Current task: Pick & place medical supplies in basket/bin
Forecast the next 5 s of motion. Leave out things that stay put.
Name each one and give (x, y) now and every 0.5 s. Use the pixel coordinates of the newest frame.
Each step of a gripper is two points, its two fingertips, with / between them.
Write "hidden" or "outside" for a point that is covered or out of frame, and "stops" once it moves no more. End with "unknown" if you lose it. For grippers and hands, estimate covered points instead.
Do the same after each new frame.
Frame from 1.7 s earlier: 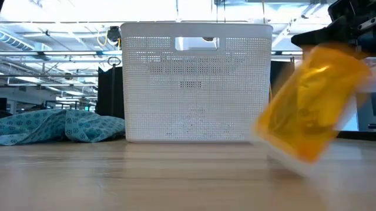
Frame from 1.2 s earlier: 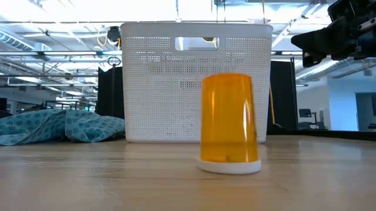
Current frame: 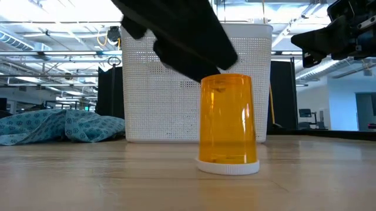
amber pill bottle with white cap: (227, 125) (227, 125) (229, 125) (237, 125) (242, 125) (242, 125) (242, 125) (242, 125) (242, 125) (239, 125) (245, 83)
robot's left gripper: (230, 84)/(237, 59) (235, 91)/(239, 68) (238, 93)/(239, 79) (249, 40)/(244, 17) (225, 25)/(227, 3) (220, 66)/(217, 11) (238, 83)/(242, 44) (244, 99)/(251, 66) (250, 104)/(267, 79) (245, 113)/(255, 102) (252, 75)/(257, 62)

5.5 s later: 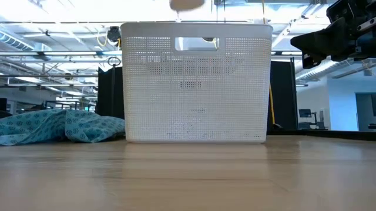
amber pill bottle with white cap: (187, 0) hidden hidden hidden hidden (176, 49) hidden hidden hidden hidden hidden
white perforated plastic basket: (196, 83) (196, 83) (195, 83) (191, 82) (188, 82) stops
robot's left gripper: outside outside outside (173, 43)/(174, 39) (171, 81)/(172, 78) (191, 49)/(192, 47) (200, 106)/(201, 103) (201, 114)/(203, 111) (206, 75)/(203, 71) (163, 18)/(163, 18) (109, 20)/(109, 20)
robot's right gripper: (295, 47)/(295, 47) (295, 48)/(295, 48) (294, 35)/(294, 35) (290, 22)/(290, 22) (290, 17)/(290, 17) (291, 15)/(291, 15) (290, 16)/(290, 16) (291, 16)/(291, 16) (290, 17)/(290, 17) (283, 39)/(283, 39) (285, 36)/(285, 36)

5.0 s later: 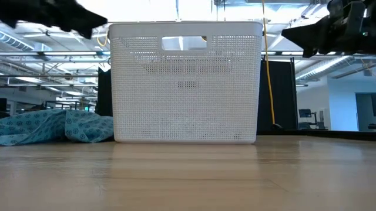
robot's left gripper: (109, 20)/(109, 20) (88, 33)/(88, 33) (92, 55)/(92, 55) (98, 65)/(97, 65) stops
robot's right gripper: (285, 36)/(285, 36) (294, 39)/(294, 39) (297, 31)/(297, 31) (299, 17)/(299, 17) stops

